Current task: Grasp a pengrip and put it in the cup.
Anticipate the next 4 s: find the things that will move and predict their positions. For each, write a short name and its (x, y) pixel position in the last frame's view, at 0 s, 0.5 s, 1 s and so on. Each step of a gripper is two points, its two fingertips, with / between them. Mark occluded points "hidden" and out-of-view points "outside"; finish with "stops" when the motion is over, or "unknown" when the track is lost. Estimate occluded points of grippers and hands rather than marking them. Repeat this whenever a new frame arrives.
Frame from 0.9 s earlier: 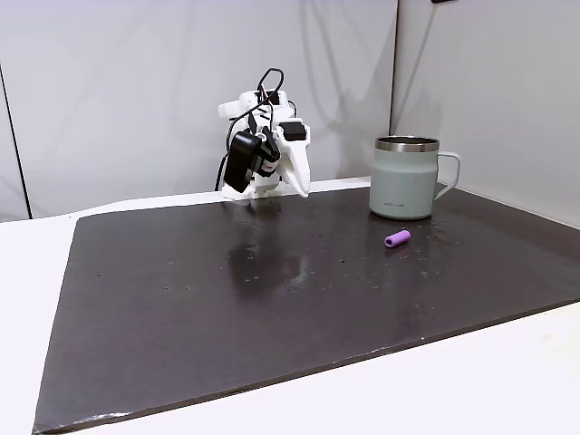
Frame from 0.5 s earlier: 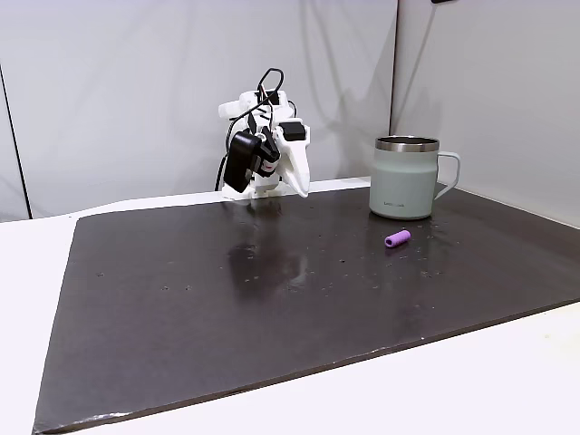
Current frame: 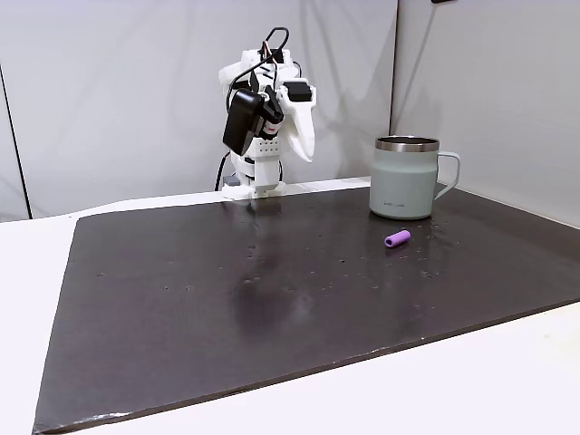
purple pen grip: (397, 238) (397, 238) (397, 238) (397, 238) (395, 229) (393, 220) (397, 161) (405, 121) (409, 128)
white robot gripper: (310, 160)/(307, 160) (348, 169)/(338, 175) (372, 199)/(356, 201) (397, 229)/(374, 227) (396, 226)/(379, 222) (394, 222)/(383, 217) (398, 165)/(391, 160) (410, 121)/(400, 121) (420, 128)/(401, 132)

